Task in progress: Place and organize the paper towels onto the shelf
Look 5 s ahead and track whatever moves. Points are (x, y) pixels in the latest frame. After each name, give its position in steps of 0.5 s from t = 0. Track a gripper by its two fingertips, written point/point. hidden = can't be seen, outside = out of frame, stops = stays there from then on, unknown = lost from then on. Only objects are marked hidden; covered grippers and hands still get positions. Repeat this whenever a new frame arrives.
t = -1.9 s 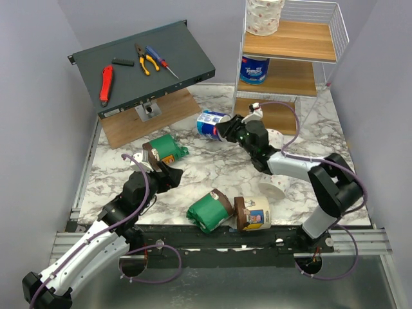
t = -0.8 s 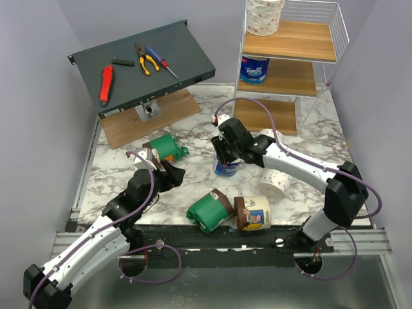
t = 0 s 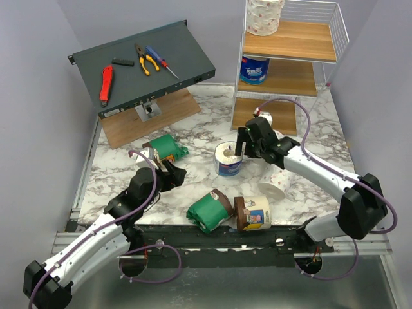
blue Tempo paper roll: (228, 159) (228, 159) (228, 159) (227, 160) (226, 160) (227, 158) (245, 129) (270, 98) (278, 86) (280, 82) (283, 78)
robot's right gripper: (236, 149)/(256, 151) (231, 147)/(249, 149) (231, 152)/(248, 153) (230, 154)/(243, 155) (226, 156)/(239, 157) (231, 156)/(238, 157) (250, 123)/(257, 126) (283, 96)/(289, 102) (287, 88)/(292, 94) (292, 80)/(297, 86) (295, 80)/(300, 86)

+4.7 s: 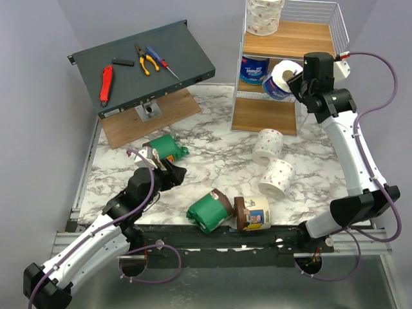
blue Tempo paper roll: (282, 80) (283, 77) (285, 75) (285, 74) (285, 73) stops
robot's right gripper: (293, 80)/(297, 87) (296, 78)/(300, 85) (297, 73)/(300, 80) (297, 73)/(300, 79) (297, 72)/(300, 78) (296, 70)/(301, 79) (295, 67)/(301, 79) (292, 65)/(301, 82) (291, 64)/(301, 83) (291, 63)/(302, 82) (290, 66)/(305, 82)

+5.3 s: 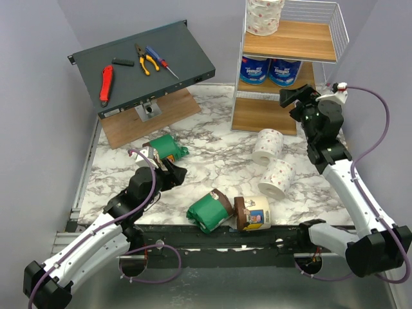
robot's left gripper: (171, 173)/(185, 169) (172, 173)/(186, 169) (172, 173)/(186, 168) (172, 172)/(186, 168) (172, 172)/(186, 168) (171, 171)/(185, 167) (163, 173)/(179, 167) (156, 173)/(173, 166) (160, 172)/(176, 166) (169, 172)/(185, 170) (170, 178)/(186, 174)
robot's right gripper: (283, 90)/(298, 101) (282, 93)/(298, 99) (278, 84)/(295, 89) (278, 75)/(295, 79) (274, 72)/(291, 76) (280, 80)/(296, 86) (265, 106)/(282, 110) (239, 136)/(259, 137) (250, 136)/(270, 144) (267, 143)/(285, 156) (272, 136)/(288, 150)

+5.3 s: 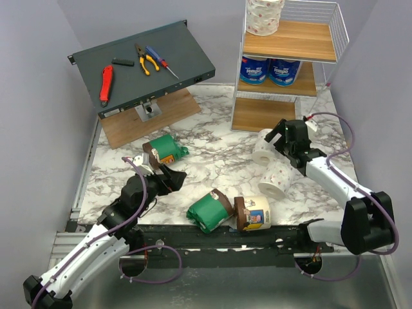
white dotted paper roll: (268, 147) (264, 146) (258, 145) (253, 144) (253, 144) (250, 143) (243, 142) (242, 142) stops
robot's right gripper: (269, 135)/(285, 148) (257, 139)/(275, 148) (236, 146)/(256, 150) (252, 130)/(272, 137) (266, 128)/(282, 139) (253, 133)/(268, 141) (239, 140)/(255, 146) (242, 146)/(256, 156) (240, 144)/(252, 154) (240, 144)/(251, 154) (241, 143)/(249, 150)

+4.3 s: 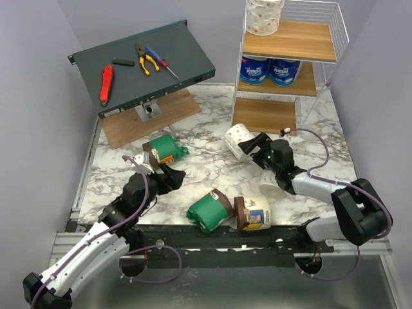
white dotted paper roll: (241, 142) (240, 141) (239, 141) (240, 137) (239, 129) (230, 133) (225, 146) hidden hidden hidden hidden
robot's right gripper: (240, 144)/(251, 153) (240, 143)/(250, 151) (242, 143)/(248, 148) (244, 144)/(248, 147) (245, 127)/(251, 128) (229, 139)/(235, 136) (224, 154)/(229, 150) (222, 160)/(227, 155) (219, 167)/(226, 159) (217, 164)/(230, 151) (236, 127)/(255, 130)

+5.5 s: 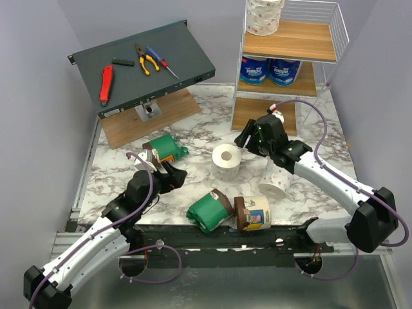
white dotted paper roll: (226, 162) (226, 162) (226, 162) (226, 162) (226, 162) (225, 161) (229, 155) (244, 102) (278, 67) (286, 58) (291, 45)
robot's left gripper: (169, 176)/(185, 172) (169, 177)/(186, 172) (170, 177)/(186, 172) (170, 178)/(186, 173) (170, 178)/(186, 174) (170, 178)/(186, 174) (170, 178)/(186, 173) (171, 174)/(187, 169) (176, 141)/(193, 136) (195, 102)/(215, 102) (213, 69)/(237, 81)
robot's right gripper: (236, 140)/(250, 146) (233, 147)/(246, 153) (232, 153)/(245, 157) (230, 154)/(245, 157) (230, 157)/(241, 159) (231, 157)/(238, 158) (235, 150)/(242, 151) (255, 99)/(262, 102) (291, 68)/(296, 74) (298, 60)/(302, 66) (305, 48)/(309, 55)

